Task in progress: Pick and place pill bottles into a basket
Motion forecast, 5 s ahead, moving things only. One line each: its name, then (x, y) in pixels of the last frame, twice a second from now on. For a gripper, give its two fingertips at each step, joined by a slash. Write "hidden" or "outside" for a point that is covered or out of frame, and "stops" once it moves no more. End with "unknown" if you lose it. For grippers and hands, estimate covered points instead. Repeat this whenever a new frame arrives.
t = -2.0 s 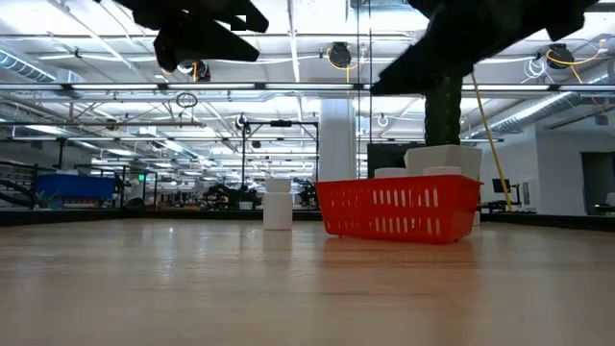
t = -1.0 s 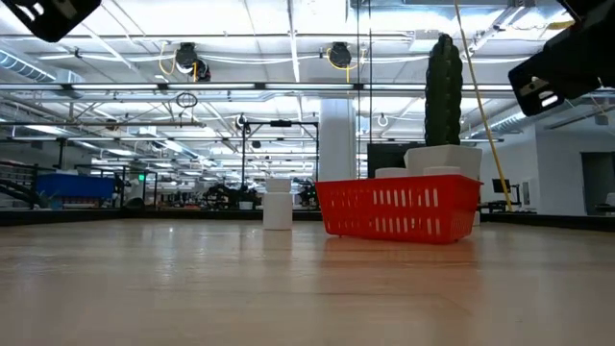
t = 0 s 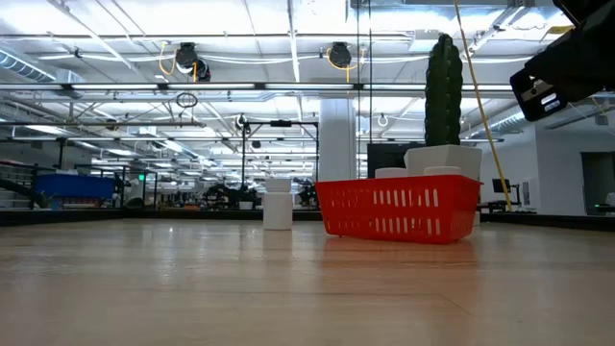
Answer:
white pill bottle: hidden hidden hidden hidden hidden hidden hidden hidden hidden (58, 185) (216, 78)
robot's left gripper: outside outside outside outside outside outside outside outside outside (41, 281)/outside (252, 126)/(253, 90)
robot's right gripper: (529, 72)/(528, 72) (528, 72)/(528, 72) (529, 73)/(529, 73) (531, 83)/(531, 83) (531, 79)/(531, 79) (526, 80)/(526, 80) (517, 62)/(517, 62) (519, 63)/(519, 63) (519, 65)/(519, 65) (532, 56)/(532, 56) outside/(517, 9)

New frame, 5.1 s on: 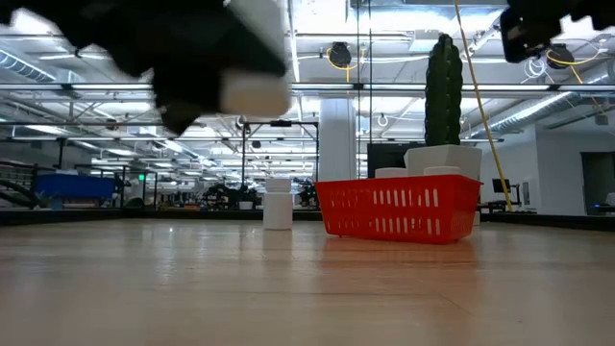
white pill bottle: (256, 52) (334, 21) (330, 39) (328, 43) (331, 44) (337, 48) (367, 57) (388, 104) (409, 151) (417, 174) (417, 180)
robot's left gripper: (281, 107)/(284, 72) (356, 50)/(367, 24) (343, 86)/(354, 67) (339, 90)/(349, 73) (344, 86)/(355, 66) (344, 88)/(356, 66) (332, 102)/(347, 75) (327, 107)/(342, 82) (332, 102)/(347, 76) stops
robot's right gripper: outside outside/(402, 9) outside/(344, 29) outside/(319, 39) (331, 11)/(322, 42) (334, 15)/(325, 41) (363, 28)/(354, 50) (401, 93)/(398, 104) (410, 127)/(409, 135) (407, 156)/(407, 162) (409, 164)/(409, 168)

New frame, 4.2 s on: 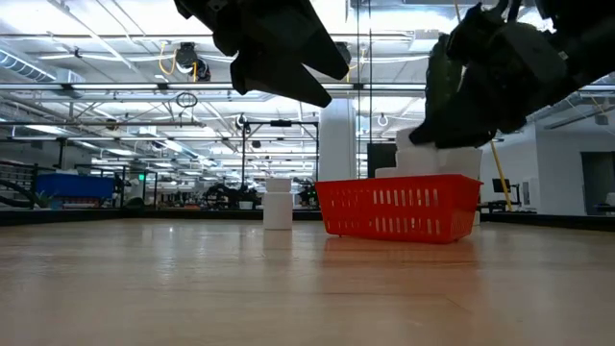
white pill bottle: (417, 170) (417, 177) (417, 183) (417, 189) (414, 200) stops
robot's left gripper: (332, 102)/(347, 76) (332, 102)/(347, 76) (332, 102)/(347, 75) (332, 102)/(347, 75) (328, 106)/(343, 80) (257, 141)/(265, 141) (213, 166)/(229, 166) (233, 195)/(259, 193) (249, 219)/(282, 221) (257, 231)/(288, 236) (264, 229)/(285, 233)
robot's right gripper: (410, 142)/(409, 149) (408, 162)/(408, 167) (410, 164)/(409, 170) (411, 166)/(411, 172) (409, 162)/(408, 167) (422, 123)/(414, 131) (473, 88)/(453, 102) (494, 73)/(471, 88) stops

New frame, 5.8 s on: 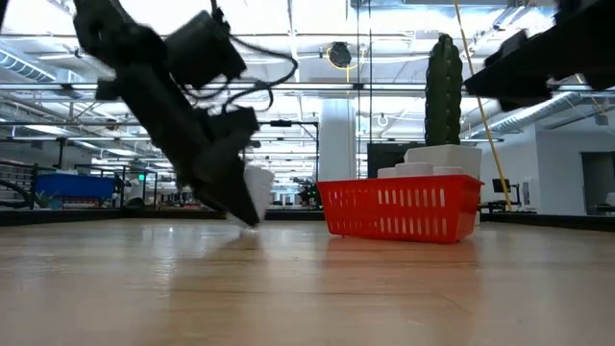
white pill bottle: (251, 196) (274, 74) (317, 56) (329, 48) (334, 42) (338, 42) (337, 60) (344, 109) (350, 157) (360, 176) (370, 186)
robot's left gripper: (251, 221)/(261, 222) (274, 103)/(277, 78) (313, 108)/(318, 85) (333, 91)/(339, 67) (337, 88)/(343, 64) (344, 83)/(350, 58) (324, 109)/(333, 84) (295, 117)/(307, 106) (296, 108)/(306, 93) stops
robot's right gripper: (505, 73)/(469, 94) (465, 21)/(423, 62) (395, 1)/(366, 50) (372, 5)/(350, 57) (344, 1)/(327, 52) (341, 5)/(330, 34) (339, 25)/(330, 51) (336, 93)/(334, 107) (338, 131)/(341, 137) (351, 153)/(354, 157) (359, 163)/(362, 167)

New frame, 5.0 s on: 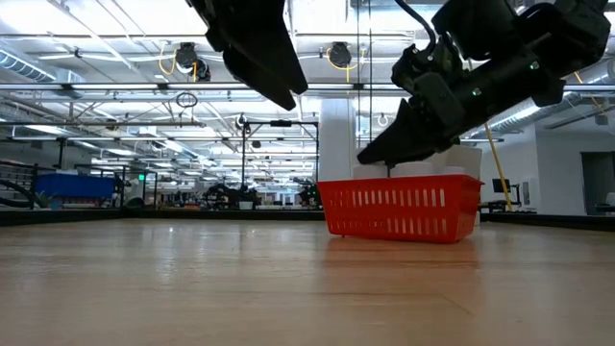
white pill bottle: (370, 186) (365, 195) (365, 201) (371, 203) stops
robot's left gripper: (296, 108)/(307, 93) (296, 108)/(307, 93) (296, 108)/(307, 92) (281, 119)/(288, 95) (198, 129)/(201, 93) outside outside outside outside outside (137, 41)/(145, 8)
robot's right gripper: (359, 163)/(362, 167) (360, 165)/(363, 169) (360, 165)/(363, 169) (356, 145)/(357, 150) (413, 74)/(392, 89) (516, 29)/(466, 54) (522, 26)/(470, 54) (553, 4)/(490, 41) (554, 3)/(490, 40) (551, 2)/(488, 39) outside/(481, 19)

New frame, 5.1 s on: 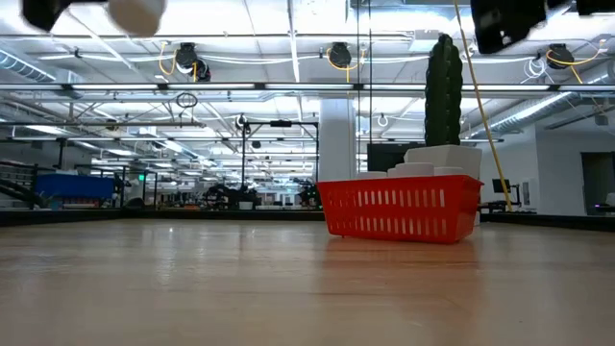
white pill bottle: (137, 2) hidden hidden hidden hidden hidden hidden (354, 1) (387, 58) (396, 26) (386, 38)
robot's left gripper: (163, 6)/outside outside outside outside outside outside outside outside (301, 22)/outside (337, 51)/(347, 7) (346, 51)/outside
robot's right gripper: outside outside outside outside outside outside outside outside/(362, 7) (414, 79)/(400, 81) (423, 32)/(398, 36) (415, 43)/(388, 44)

